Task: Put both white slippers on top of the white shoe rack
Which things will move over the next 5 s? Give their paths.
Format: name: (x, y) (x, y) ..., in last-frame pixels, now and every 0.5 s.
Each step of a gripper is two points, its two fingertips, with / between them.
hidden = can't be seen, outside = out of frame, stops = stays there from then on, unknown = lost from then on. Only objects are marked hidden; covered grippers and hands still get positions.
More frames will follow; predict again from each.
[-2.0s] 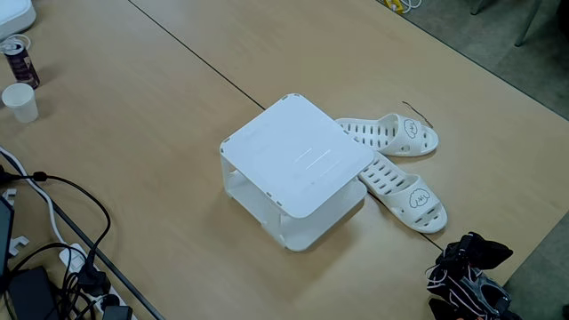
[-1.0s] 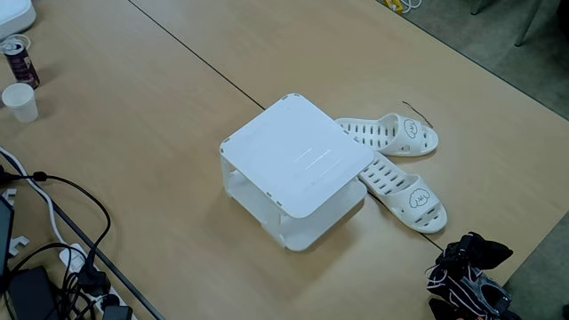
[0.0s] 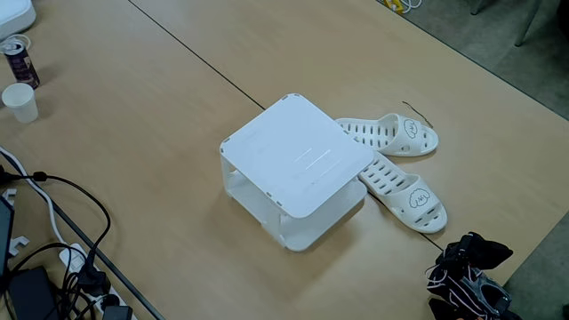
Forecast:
gripper: (508, 245)/(507, 245) (508, 245)/(507, 245) (508, 245)/(507, 245) (508, 245)/(507, 245) (508, 245)/(507, 245) (497, 234)/(496, 234) (497, 199)/(496, 198) (440, 138)/(439, 139) (423, 190)/(423, 191) (420, 208)/(420, 216) (429, 203)/(428, 210)

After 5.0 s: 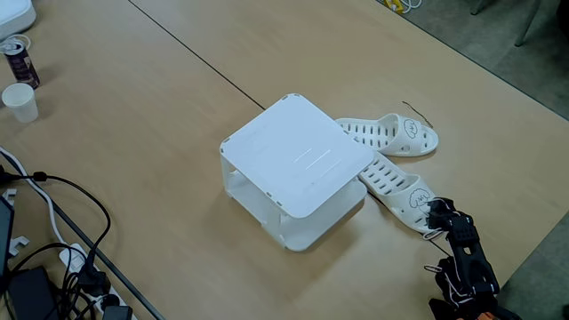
white slipper: (404, 192) (404, 192) (403, 192) (402, 192) (398, 190) (401, 177) (413, 136) (383, 133) (343, 137) (309, 141) (291, 146)
gripper: (429, 203)/(428, 210) (427, 205)/(426, 212) (426, 200)/(424, 207) (424, 197)/(421, 207) (415, 196)/(412, 204) (423, 184)/(423, 185) (438, 147)/(438, 148) (422, 123)/(422, 124) (368, 145)/(367, 146) (345, 142)/(344, 143) (328, 143)/(328, 144)

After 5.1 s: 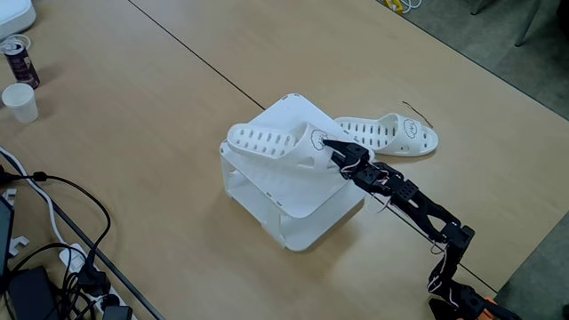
white slipper: (288, 147) (286, 153) (287, 152) (288, 150) (276, 178) (245, 217) (224, 237) (220, 241) stops
gripper: (325, 142)/(325, 143) (323, 141)/(322, 148) (323, 141)/(321, 150) (325, 134)/(322, 143) (306, 155)/(304, 164) (314, 144)/(313, 153) (301, 162)/(300, 171) (287, 204)/(287, 213) (272, 255)/(275, 264) (250, 271)/(255, 282) (249, 263)/(255, 274)

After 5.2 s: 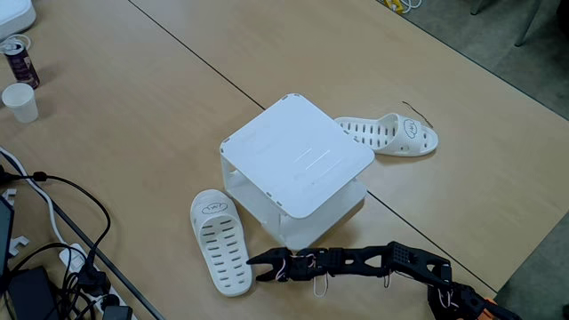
white slipper: (220, 241) (220, 241) (220, 241) (218, 235) (216, 228) (208, 238) (216, 218) (250, 165) (294, 118) (346, 113) (398, 108)
gripper: (249, 262)/(255, 273) (247, 271)/(253, 281) (242, 274)/(247, 285) (246, 279)/(247, 282) (242, 275)/(243, 277) (235, 281)/(236, 284) (240, 265)/(241, 268) (257, 229)/(258, 232) (305, 137)/(305, 140) (400, 97)/(399, 100) (406, 118)/(405, 122)

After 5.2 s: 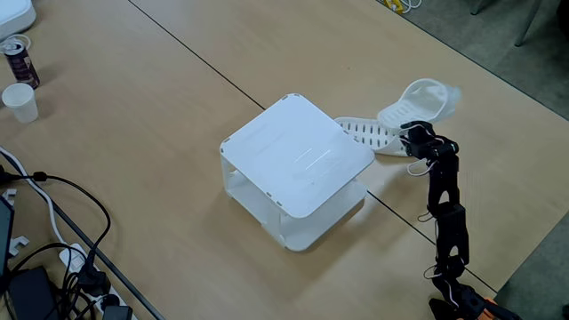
white slipper: (419, 106) (410, 139) (423, 166) (416, 169) (412, 175) (411, 183) (411, 183) (410, 183) stops
gripper: (401, 126)/(401, 130) (406, 153)/(406, 157) (418, 181)/(418, 185) (404, 187)/(404, 191) (397, 194)/(397, 198) (401, 193)/(400, 200) (432, 154)/(429, 161) (452, 139)/(452, 140) (451, 153)/(451, 153) (438, 185)/(438, 186) (438, 188)/(438, 188)

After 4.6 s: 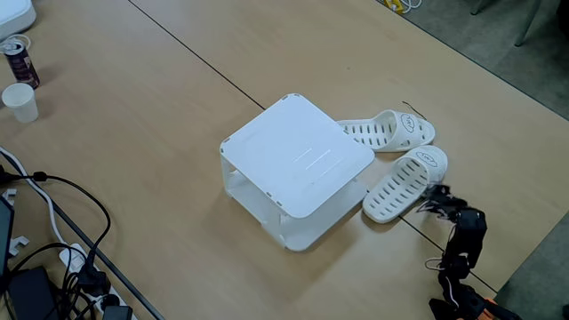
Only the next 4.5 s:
white slipper: (406, 183) (405, 182) (405, 182) (402, 184) (390, 193) (389, 197) (386, 200) (389, 209) stops
gripper: (428, 194)/(428, 194) (449, 185)/(448, 186) (450, 155)/(450, 155) (443, 156)/(443, 156) (417, 178)/(417, 179) (408, 192)/(408, 192) (399, 197)/(399, 198) (357, 241)/(357, 241) (392, 190)/(392, 190) (444, 183)/(443, 183)

